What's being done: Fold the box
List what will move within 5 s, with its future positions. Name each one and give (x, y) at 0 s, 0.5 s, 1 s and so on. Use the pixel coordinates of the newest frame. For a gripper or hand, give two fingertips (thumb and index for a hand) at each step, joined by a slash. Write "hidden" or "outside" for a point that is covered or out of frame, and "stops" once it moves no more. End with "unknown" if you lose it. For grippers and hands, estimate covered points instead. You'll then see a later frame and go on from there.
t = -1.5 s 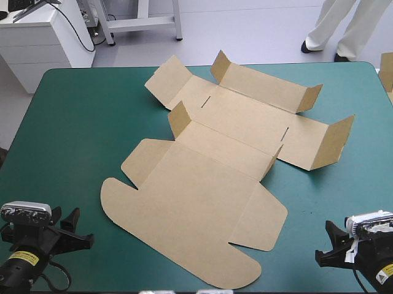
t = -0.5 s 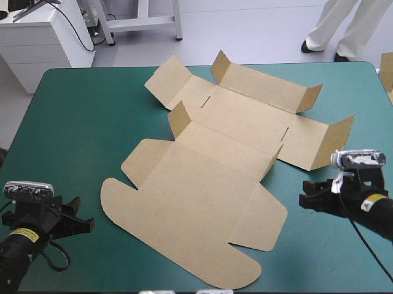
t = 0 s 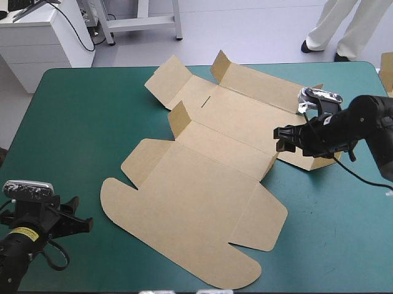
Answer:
brown cardboard box: (220, 170) (220, 170) (220, 170) (224, 173) (232, 177) (238, 181) (238, 185) (237, 187) stops
left gripper: (58, 196)/(77, 197) (58, 197)/(77, 198) (58, 197)/(77, 198) (58, 198)/(77, 199) (57, 198)/(76, 200) (54, 199)/(74, 201) (50, 202)/(69, 204) (47, 204)/(66, 206) (46, 206)/(65, 208) (48, 202)/(67, 204) (63, 177)/(81, 180)
right gripper: (277, 149)/(289, 134) (270, 155)/(284, 147) (263, 161)/(279, 161) (268, 159)/(280, 162) (280, 153)/(284, 154) (281, 145)/(283, 145) (272, 139)/(274, 138) (260, 136)/(262, 136) (247, 135)/(249, 134) (240, 134)/(242, 130) (258, 127)/(260, 116)

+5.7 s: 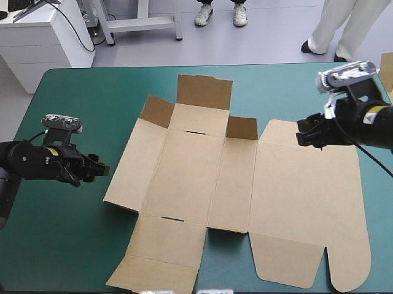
brown cardboard box: (237, 190) (237, 190) (237, 190) (237, 190) (237, 190) (240, 190) (236, 187) (224, 189) (210, 187) (211, 193) (217, 198)
left gripper: (97, 156)/(93, 179) (95, 162)/(102, 178) (102, 169)/(113, 178) (116, 176)/(125, 180) (130, 184)/(137, 181) (138, 179)/(141, 178) (139, 161)/(141, 161) (148, 128)/(150, 129) (169, 105)/(171, 107) (180, 118)/(180, 120) (186, 129)/(187, 132)
right gripper: (300, 135)/(298, 122) (322, 164)/(336, 163) (331, 177)/(350, 181) (332, 179)/(351, 185) (333, 181)/(352, 188) (333, 181)/(352, 188) (332, 181)/(351, 188) (330, 182)/(349, 188) (325, 179)/(344, 185) (328, 162)/(340, 163) (325, 130)/(326, 117)

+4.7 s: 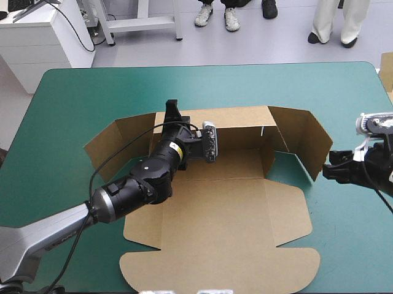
left gripper: (182, 127)/(183, 129) (188, 131)/(188, 133) stops
right gripper: (330, 154)/(339, 153) (322, 115)/(319, 95) (327, 84)/(330, 62) (304, 94)/(306, 80) (295, 105)/(297, 97) (288, 119)/(290, 113) (283, 135)/(285, 130) (279, 151)/(280, 147) (272, 156)/(273, 153) (263, 151)/(264, 148) (257, 146)/(258, 143)

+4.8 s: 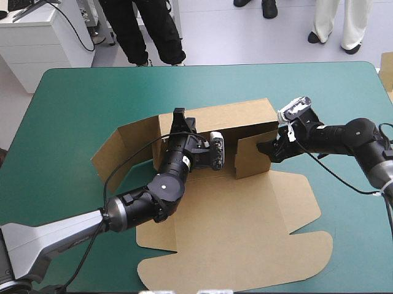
brown cardboard box: (218, 196) (221, 193) (223, 192) (225, 192) (227, 192) (227, 192) (230, 193) (235, 195) (239, 197) stops
left gripper: (187, 133)/(188, 135) (188, 133)/(188, 135) (188, 132)/(189, 135) (188, 132)/(188, 135) (187, 132)/(188, 135) (189, 127)/(188, 138) (193, 115)/(191, 133) (198, 101)/(195, 123) (204, 86)/(198, 112) (70, 74)/(93, 81) (39, 123)/(58, 123)
right gripper: (257, 147)/(258, 145) (257, 144)/(257, 141) (254, 142)/(254, 139) (258, 130)/(259, 127) (263, 116)/(264, 114) (262, 116)/(264, 114) (262, 117)/(263, 114) (262, 117)/(263, 115) (262, 118)/(263, 116) (263, 118)/(265, 116) (270, 119)/(272, 116)

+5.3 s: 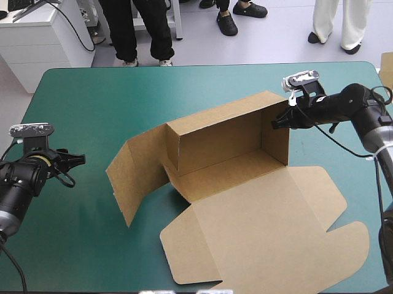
brown cardboard box: (242, 198) (253, 198) (254, 198) (252, 197) (251, 194) (249, 190) (249, 190) (249, 189) (245, 189) (244, 188) (253, 177)
right gripper: (277, 119)/(279, 117) (300, 117)/(303, 116) (298, 118)/(301, 116) (291, 114)/(295, 113) (287, 112)/(293, 112) (283, 110)/(291, 111) (277, 116)/(288, 117) (272, 125)/(287, 122) (278, 130)/(288, 127) (281, 126)/(287, 124) (295, 114)/(301, 113)
hand on the left: outside outside outside outside outside (26, 85)/(29, 100) (12, 75)/(10, 90) (5, 68)/(4, 84) (12, 68)/(10, 83) (6, 73)/(6, 87) (13, 72)/(13, 86)

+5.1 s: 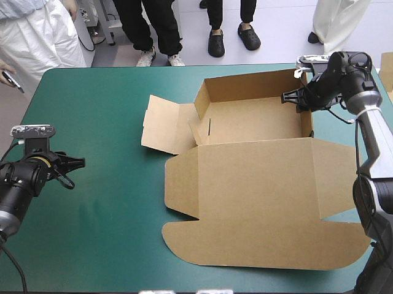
brown cardboard box: (254, 175) (246, 186) (240, 192) (240, 192) (240, 192) (241, 193) (243, 194) (244, 194) (240, 174) (236, 153) (236, 157)
left gripper: (49, 152)/(63, 152) (49, 152)/(63, 152) (49, 152)/(63, 152) (49, 152)/(63, 152) (49, 152)/(63, 152) (49, 153)/(63, 153) (49, 153)/(63, 153) (49, 153)/(63, 153) (54, 152)/(67, 152) (59, 152)/(71, 152) (79, 149)/(88, 149)
right gripper: (298, 112)/(303, 111) (286, 127)/(292, 126) (275, 128)/(287, 125) (278, 107)/(286, 106) (277, 104)/(285, 104) (279, 114)/(285, 113) (281, 126)/(286, 125) (283, 138)/(287, 136) (291, 120)/(296, 118) (299, 102)/(304, 100) (299, 102)/(305, 101)
hand on the left: (15, 72)/(14, 86) (17, 73)/(16, 87) (15, 73)/(15, 87) (14, 72)/(14, 87) (12, 72)/(13, 87) (11, 71)/(12, 86) (10, 71)/(11, 86) (9, 71)/(10, 86) (18, 69)/(20, 83) (27, 67)/(29, 81) (23, 68)/(23, 81)

